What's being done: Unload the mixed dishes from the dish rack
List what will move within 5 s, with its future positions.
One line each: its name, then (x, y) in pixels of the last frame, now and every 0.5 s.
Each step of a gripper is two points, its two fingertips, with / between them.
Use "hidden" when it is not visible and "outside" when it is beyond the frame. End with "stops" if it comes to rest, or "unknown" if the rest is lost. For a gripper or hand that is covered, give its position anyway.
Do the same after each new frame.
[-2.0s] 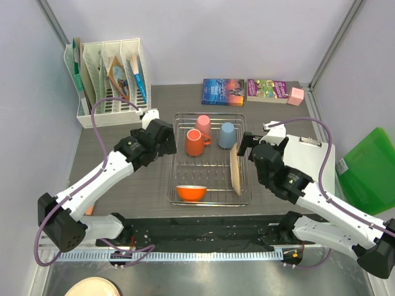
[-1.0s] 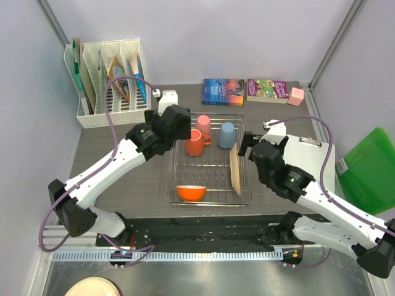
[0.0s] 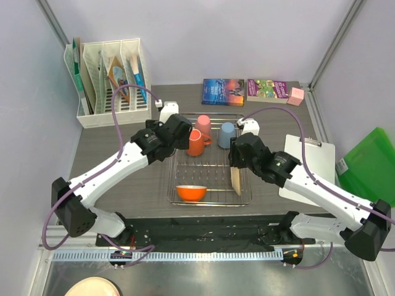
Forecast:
beige plate with bird pattern: (235, 169) (238, 167) (241, 166) (243, 165) hidden hidden (245, 134) (225, 152) (213, 167) (208, 169) (208, 169)
orange bowl: (191, 193) (196, 193) (200, 194) stops
robot's left gripper: (157, 140)/(181, 140) (157, 142)/(181, 142) (158, 143)/(182, 142) (158, 143)/(182, 143) (159, 143)/(182, 142) (156, 140)/(180, 138) (154, 129)/(178, 126) (154, 126)/(178, 125) (168, 136)/(190, 138) (179, 152)/(197, 158) (192, 157)/(192, 157)
robot's right gripper: (230, 156)/(239, 155) (233, 157)/(235, 157) (235, 158)/(238, 158) (235, 157)/(238, 156) (234, 144)/(237, 143) (238, 133)/(241, 131) (226, 145)/(228, 143) (215, 170)/(217, 167) (208, 185)/(208, 183) (204, 187)/(204, 184) (203, 188)/(203, 186)

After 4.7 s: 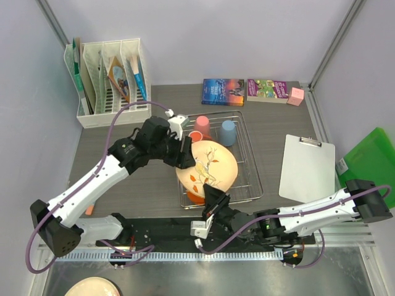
beige plate with bird pattern: (207, 169) (208, 169) (211, 169) (213, 167) (213, 164) (198, 149) (172, 142) (154, 146) (147, 137) (146, 142) (145, 142)
robot's left gripper: (185, 158)/(195, 163) (192, 155)/(193, 155) (195, 155)/(196, 155) (199, 162)/(207, 165) (204, 161)/(205, 161) (187, 145)/(189, 144) (154, 142)/(156, 141) (142, 149)/(144, 147) (137, 141)/(138, 139) (137, 147)/(138, 145) (136, 148)/(137, 145)
robot's right gripper: (203, 187)/(203, 185) (203, 187)/(203, 185) (204, 187)/(205, 184) (206, 184)/(206, 182) (206, 185)/(207, 180) (191, 184)/(210, 161) (242, 155)/(263, 145) (238, 163)/(259, 155) (241, 163)/(261, 155) stops

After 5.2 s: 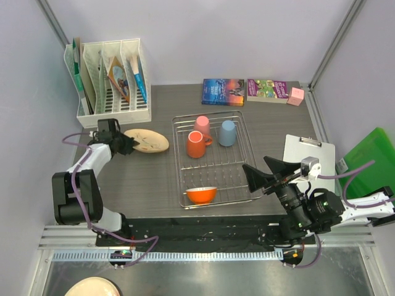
beige plate with bird pattern: (146, 141) (146, 147) (146, 154) stops
blue cup: (228, 133) (228, 133) (228, 133) (228, 133) (228, 133) (228, 133) (228, 133) (228, 133) (228, 131) (235, 121) (237, 116)
pink cup: (202, 128) (202, 128) (202, 128) (202, 128) (202, 128) (202, 128) (202, 128) (202, 127) (204, 122) (212, 113) (213, 109)
wire dish rack: (216, 159) (216, 159) (216, 159) (216, 159) (216, 159) (216, 159) (216, 159) (216, 159) (210, 154) (219, 143) (224, 138)
orange mug: (197, 144) (197, 144) (197, 144) (197, 144) (197, 144) (197, 144) (197, 144) (197, 144) (196, 137) (204, 127) (208, 123)
orange bowl: (201, 195) (201, 195) (201, 195) (201, 195) (201, 195) (201, 195) (201, 195) (200, 194) (190, 186) (200, 173) (207, 168)
robot's left gripper: (136, 147)/(137, 144) (134, 157)/(137, 152) (133, 177)/(141, 166) (130, 155)/(145, 139) (150, 141)/(169, 130) (153, 141)/(171, 130) (155, 147)/(175, 140) (169, 149)/(179, 147) (176, 142)/(177, 142) (185, 131)/(185, 131) (187, 128)/(189, 128)
robot's right gripper: (242, 164)/(262, 156) (239, 166)/(260, 158) (238, 168)/(259, 160) (239, 161)/(264, 156) (212, 125)/(242, 121) (244, 108)/(267, 112) (240, 141)/(259, 143) (242, 145)/(251, 147) (247, 144)/(248, 144) (254, 134)/(254, 134) (251, 125)/(261, 128)

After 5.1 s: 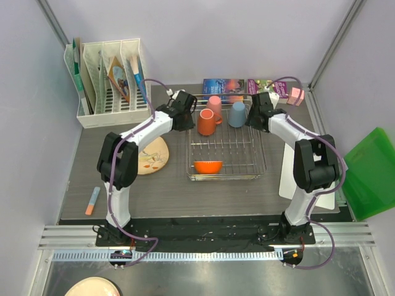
blue cup: (237, 115) (237, 115) (237, 115) (237, 115) (237, 114) (233, 109) (223, 110) (214, 124) (209, 123) (199, 126) (171, 117)
robot's left gripper: (188, 128)/(191, 128) (180, 124)/(196, 120) (161, 144)/(182, 138) (148, 155)/(169, 149) (148, 159)/(169, 153) (147, 159)/(168, 153) (157, 149)/(177, 143) (191, 134)/(200, 131) (195, 129)/(201, 127) (198, 127)/(198, 126) (175, 116)/(175, 116)
robot's right gripper: (250, 124)/(262, 128) (252, 112)/(266, 118) (225, 104)/(245, 107) (226, 105)/(247, 106) (230, 111)/(245, 112) (231, 105)/(247, 107) (223, 105)/(235, 108) (216, 120)/(224, 123) (211, 120)/(217, 123) (205, 122)/(209, 126) (218, 120)/(234, 125)

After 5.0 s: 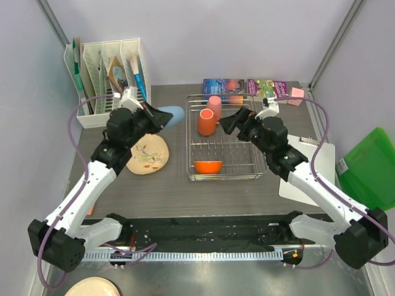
blue cup: (169, 116) (127, 125) (106, 136) (110, 145) (110, 147) (110, 147) hidden hidden hidden (110, 147) (110, 147)
pink cup: (214, 108) (214, 108) (214, 108) (214, 108) (214, 108) (214, 108) (214, 108) (214, 108) (214, 108) (214, 108) (221, 96)
robot's left gripper: (171, 114)/(171, 114) (133, 121)/(134, 120) (112, 130)/(112, 129) (115, 138)/(115, 137) (115, 142)/(117, 140) (102, 132)/(115, 117) (145, 122)/(164, 110) (146, 134)/(165, 125) (145, 137)/(164, 128) stops
robot's right gripper: (221, 120)/(238, 125) (233, 127)/(252, 133) (232, 130)/(251, 136) (231, 131)/(250, 136) (230, 131)/(250, 137) (229, 133)/(249, 138) (221, 119)/(241, 124) (208, 96)/(228, 100) (206, 99)/(225, 102) (208, 105)/(222, 106) (218, 88)/(234, 91)

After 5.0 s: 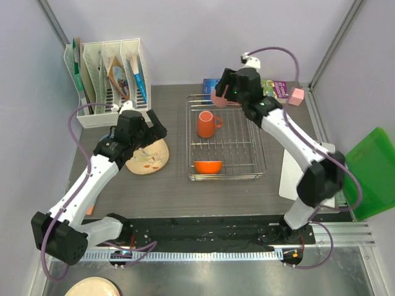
pink cup: (222, 96) (215, 126) (207, 120) (200, 127) (195, 125) (168, 117) (117, 130) (106, 128) (107, 136) stops
robot's left gripper: (146, 139)/(165, 129) (170, 135)/(181, 126) (187, 126)/(191, 119) (193, 126)/(195, 123) (195, 125)/(196, 125) (167, 111)/(167, 111) (122, 125)/(122, 124) (112, 121)/(112, 120) (114, 134)/(114, 134) (110, 126)/(114, 123) (116, 114)/(123, 107)
robot's right gripper: (218, 88)/(234, 91) (214, 120)/(224, 124) (207, 114)/(212, 118) (198, 121)/(203, 125) (199, 120)/(203, 124) (222, 112)/(241, 118) (234, 130)/(254, 135) (233, 131)/(253, 135) (232, 131)/(252, 136) (230, 133)/(251, 137) (227, 134)/(247, 138)

